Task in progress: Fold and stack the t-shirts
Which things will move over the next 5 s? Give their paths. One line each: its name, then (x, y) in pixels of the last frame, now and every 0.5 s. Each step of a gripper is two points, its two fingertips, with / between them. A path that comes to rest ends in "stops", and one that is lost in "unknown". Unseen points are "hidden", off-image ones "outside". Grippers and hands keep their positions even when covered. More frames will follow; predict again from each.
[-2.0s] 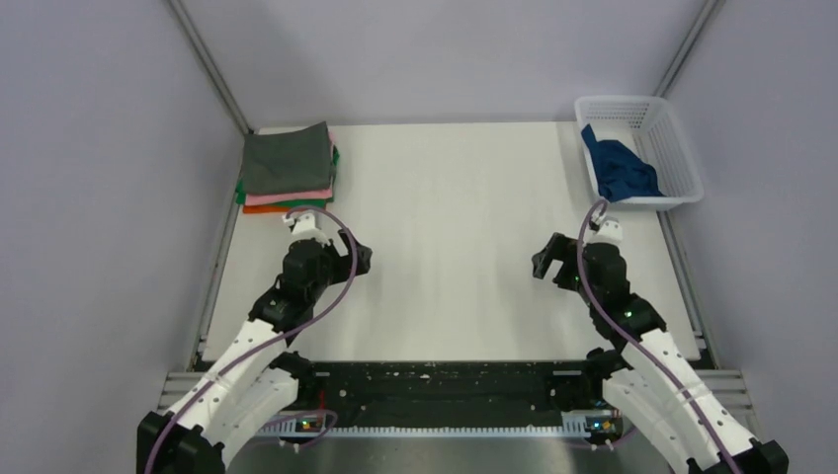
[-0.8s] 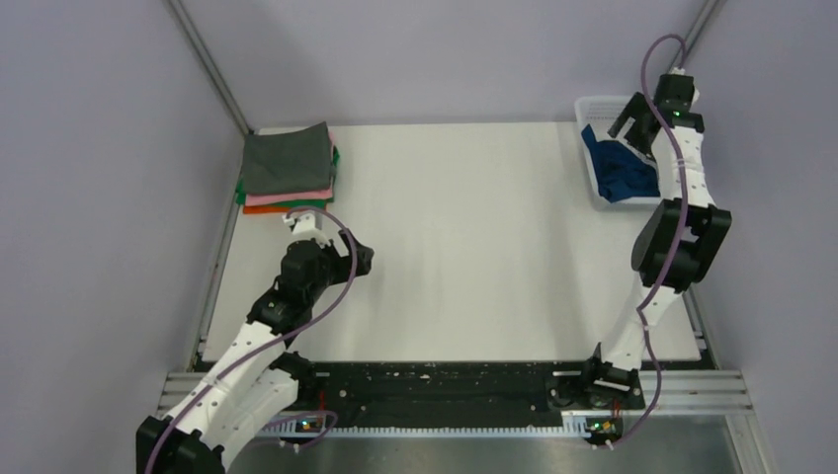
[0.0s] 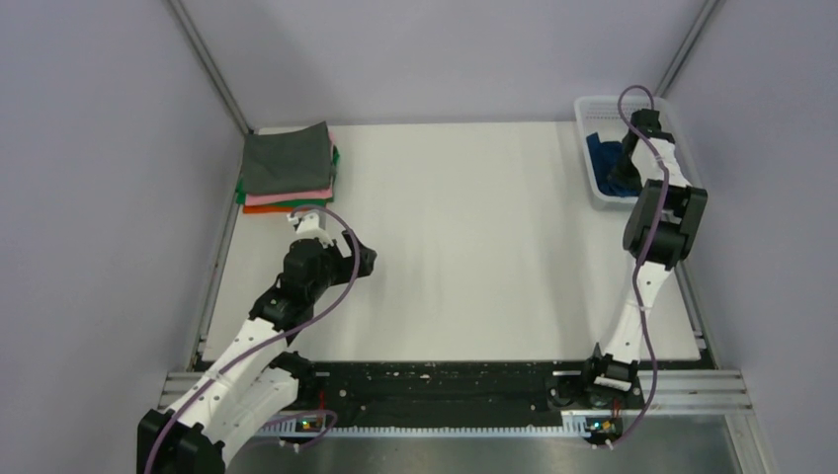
blue t-shirt with cartoon print: (615, 168) (618, 156) (509, 103) (452, 259) (452, 259) (452, 259) (452, 259) (452, 258) (444, 249) (440, 205) (441, 247)
robot's left gripper: (341, 259)/(374, 251) (341, 259)/(373, 251) (340, 257)/(372, 250) (315, 260)/(347, 245) (361, 273)/(388, 262) (377, 279)/(395, 271) (394, 271)/(394, 271) (386, 260)/(386, 260) (371, 239)/(371, 239) (313, 183)/(313, 183) (261, 190)/(261, 190)
robot's right gripper: (613, 190)/(620, 194) (624, 147)/(626, 148) (523, 101)/(526, 100) (504, 236)/(539, 231) (527, 244)/(564, 249) (536, 247)/(569, 259) (523, 237)/(546, 244) (529, 239)/(530, 239) (549, 201)/(549, 201) (620, 133)/(620, 133) (681, 145)/(681, 145)

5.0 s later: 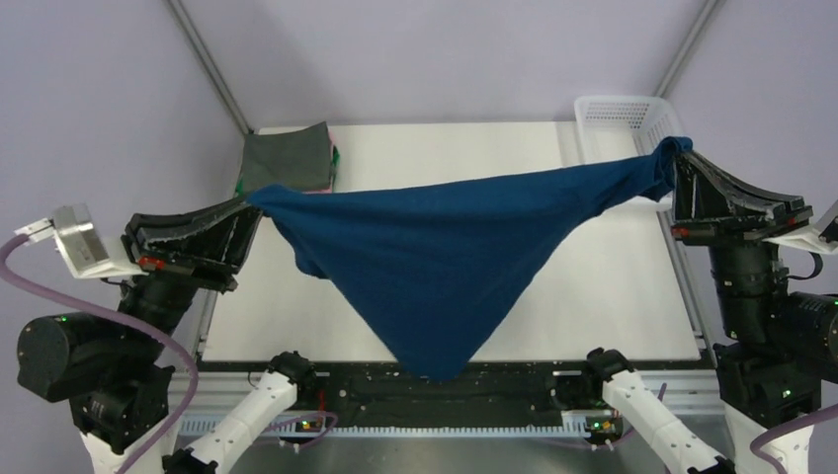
blue t-shirt with cartoon print: (441, 246) (444, 263) (461, 254) (461, 250) (461, 250) (460, 249) (442, 245) (428, 241) stops
robot's left gripper: (264, 189)/(264, 189) (241, 186)/(241, 186) (357, 144)/(357, 144) (359, 149)/(393, 146) (390, 217)/(422, 212) (394, 273)/(426, 263) (409, 197)/(436, 183) (397, 197)/(427, 189) (384, 278)/(414, 270) (386, 277)/(415, 268) (381, 271)/(410, 260)
robot's right gripper: (680, 145)/(680, 145) (709, 145)/(709, 145) (560, 114)/(560, 114) (524, 134)/(560, 134) (497, 215)/(531, 216) (490, 263)/(522, 266) (408, 335)/(434, 323) (432, 284)/(462, 273) (509, 259)/(543, 263) (501, 260)/(534, 261) (481, 294)/(511, 287)

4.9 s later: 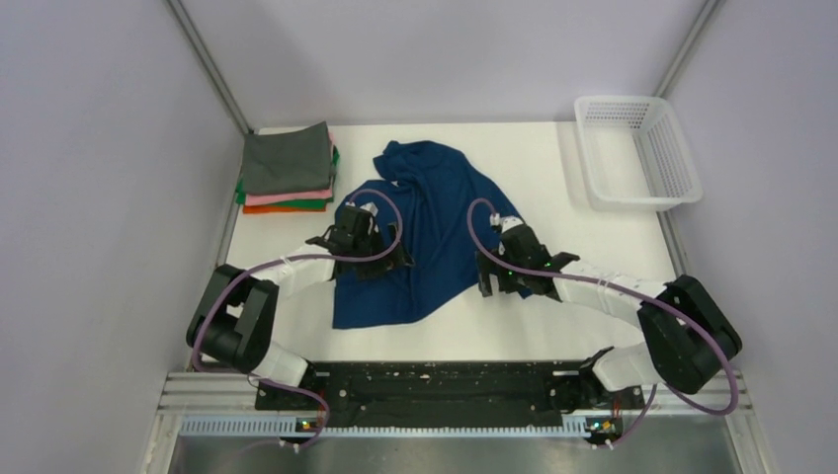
blue t-shirt with cartoon print: (423, 238) (431, 233) (435, 229) (435, 228) (435, 228) (435, 228) (435, 228) (435, 228) (435, 228) (436, 211) (455, 204)
robot's left gripper: (383, 272)/(412, 262) (372, 261)/(400, 247) (375, 235)/(402, 221) (321, 262)/(350, 241) (306, 302)/(331, 281) (317, 289)/(331, 277) (326, 280)/(326, 280) (327, 282)/(327, 282) (328, 280)/(328, 280) (316, 242)/(316, 242) (250, 162)/(250, 162)
robot's right gripper: (482, 285)/(513, 278) (519, 296)/(556, 300) (530, 274)/(565, 283) (536, 277)/(571, 291) (539, 278)/(574, 294) (538, 280)/(572, 296) (541, 285)/(574, 301) (545, 306)/(564, 318) (540, 303)/(543, 305) (560, 255)/(560, 255) (646, 150)/(646, 150)

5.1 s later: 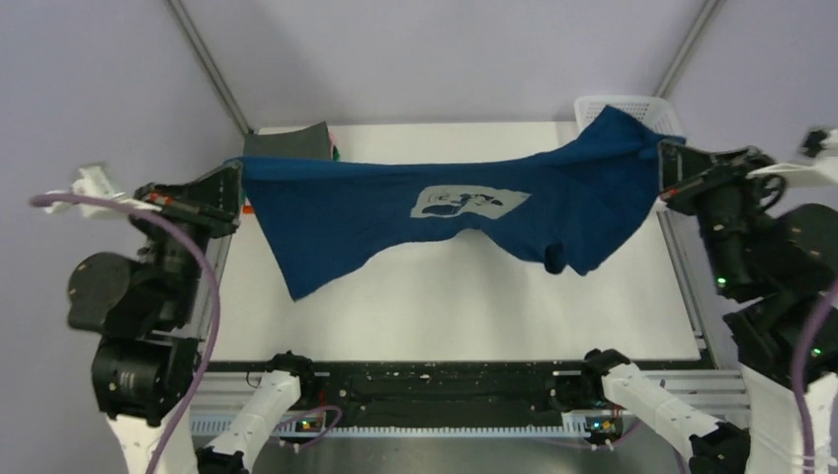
blue t-shirt with cartoon print: (458, 203) (461, 261) (465, 278) (465, 280) (465, 280) (465, 280) (465, 279) (465, 279) (465, 279) (467, 268) (470, 237)
robot's left gripper: (237, 158)/(237, 158) (191, 185)/(191, 185) (298, 172)/(298, 172) (333, 193)/(334, 193) (325, 170)/(355, 154) (344, 221)/(373, 206) (344, 244)/(374, 230) (342, 244)/(372, 229) (345, 229)/(376, 215) (353, 228)/(384, 215) (357, 198)/(387, 187)
robot's right gripper: (664, 139)/(664, 139) (770, 118)/(770, 118) (621, 126)/(621, 126) (554, 166)/(554, 166) (520, 138)/(554, 145) (495, 172)/(525, 179) (490, 154)/(519, 161) (496, 151)/(528, 155) (507, 219)/(541, 224) (513, 223)/(546, 229) (514, 189)/(546, 196)

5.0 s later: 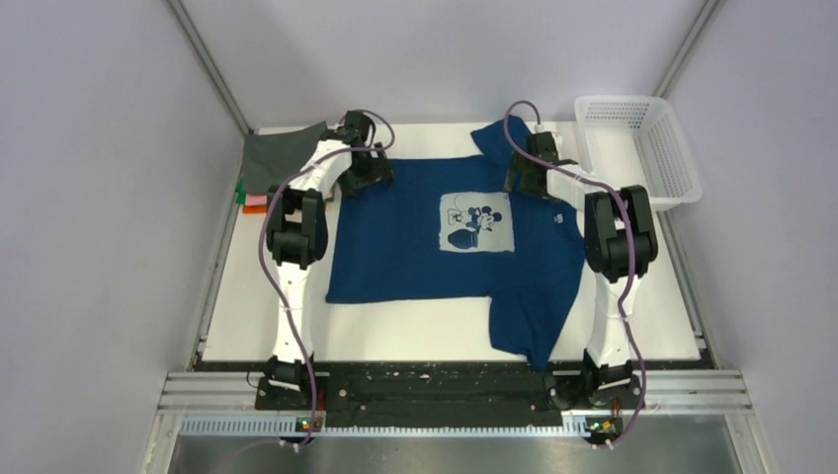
robot's left gripper: (358, 196)/(387, 185) (342, 256)/(375, 242) (322, 313)/(355, 296) (323, 311)/(339, 298) (323, 305)/(333, 297) (330, 294)/(330, 294) (328, 293)/(328, 293) (327, 294)/(327, 294) (325, 303)/(325, 303) (332, 274)/(332, 274) (326, 256)/(326, 256)
robot's right gripper: (514, 188)/(546, 195) (530, 222)/(564, 232) (532, 250)/(563, 262) (533, 259)/(564, 272) (538, 265)/(571, 279) (541, 269)/(574, 281) (511, 317)/(538, 318) (528, 349)/(529, 349) (533, 359)/(533, 359) (540, 297)/(540, 297) (546, 254)/(546, 254)

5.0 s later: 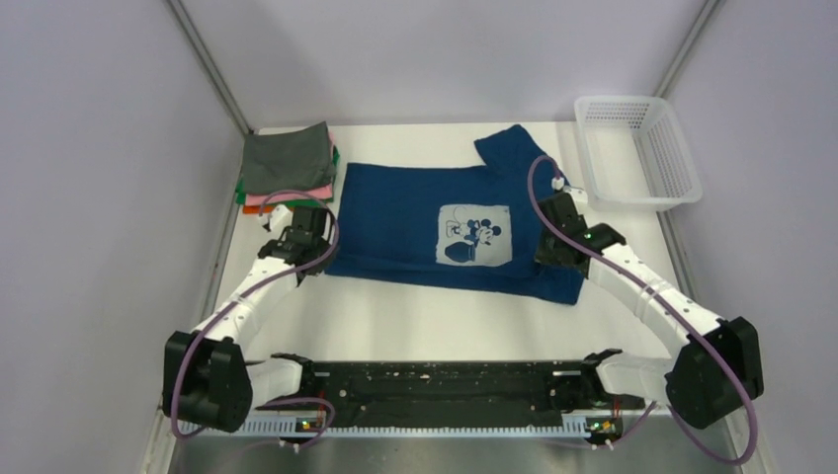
blue t-shirt with cartoon print: (463, 223) (463, 216) (463, 215) (463, 215) (461, 208) (459, 206) (459, 206) (457, 215) (456, 276) (460, 289) (460, 289)
robot's left gripper: (326, 255)/(326, 255) (326, 237)/(326, 237) (320, 224)/(346, 200) (343, 257)/(370, 238) (346, 260)/(374, 242) (343, 259)/(371, 241) (355, 234)/(383, 217) (363, 245)/(390, 228) (349, 305)/(378, 287) (342, 328)/(372, 309) (341, 301)/(373, 283)
robot's right gripper: (546, 253)/(546, 253) (541, 216)/(541, 216) (507, 188)/(536, 191) (493, 235)/(524, 238) (485, 212)/(515, 216) (466, 157)/(493, 161) (488, 200)/(519, 204) (495, 236)/(525, 243) (496, 313)/(528, 326) (501, 317)/(535, 328) (486, 294)/(520, 302)

